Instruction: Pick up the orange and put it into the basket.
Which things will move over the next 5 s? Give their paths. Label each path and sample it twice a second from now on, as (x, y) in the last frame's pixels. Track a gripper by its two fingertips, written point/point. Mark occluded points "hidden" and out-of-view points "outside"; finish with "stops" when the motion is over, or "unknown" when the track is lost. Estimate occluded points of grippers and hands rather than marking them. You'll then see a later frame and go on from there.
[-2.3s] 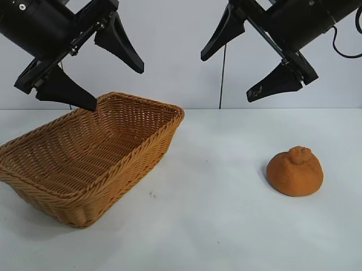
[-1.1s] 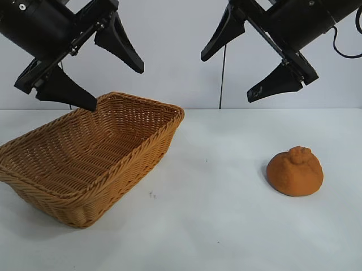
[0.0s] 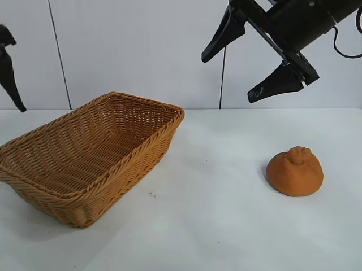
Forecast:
brown wicker basket: (89, 157) (89, 157) (89, 157) (89, 157) (89, 157) (102, 146) (127, 132) (145, 140) (143, 169) stops
left gripper: (0, 127)/(25, 111) (0, 149)/(24, 131) (0, 148)/(25, 128) (0, 178)/(35, 156) (0, 208)/(44, 183) (21, 192)/(38, 173) (44, 152)/(57, 147) (60, 141)/(76, 141) (61, 166)/(78, 165) (43, 142)/(83, 134) (16, 117)/(42, 110)

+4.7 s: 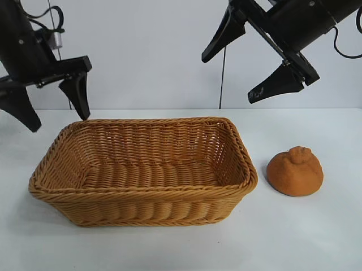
orange plush fruit: (295, 172) (295, 172) (295, 172) (295, 172) (295, 172) (295, 172) (295, 172) (295, 171) (299, 142) (307, 92) (223, 68)
left gripper: (36, 131)/(85, 120) (1, 105)/(8, 102) outside outside outside outside outside outside outside outside outside
right gripper: (203, 62)/(249, 102) (203, 62)/(250, 102) (204, 62)/(250, 103) (204, 63)/(250, 103) (204, 64)/(251, 105) (232, 83)/(288, 111) (266, 103)/(324, 126) (279, 148)/(324, 158) (290, 139)/(321, 139) (300, 90)/(327, 84) (216, 66)/(243, 60)

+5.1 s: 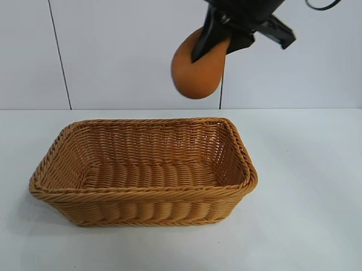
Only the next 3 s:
orange plush fruit: (200, 63) (152, 149) (159, 165) (160, 168) stops
right gripper: (192, 62)/(219, 55) (147, 147)/(169, 140) (126, 131)/(177, 137) (165, 75)/(223, 75) (260, 62)/(312, 61) (333, 66)/(361, 68) (351, 100)/(361, 103)

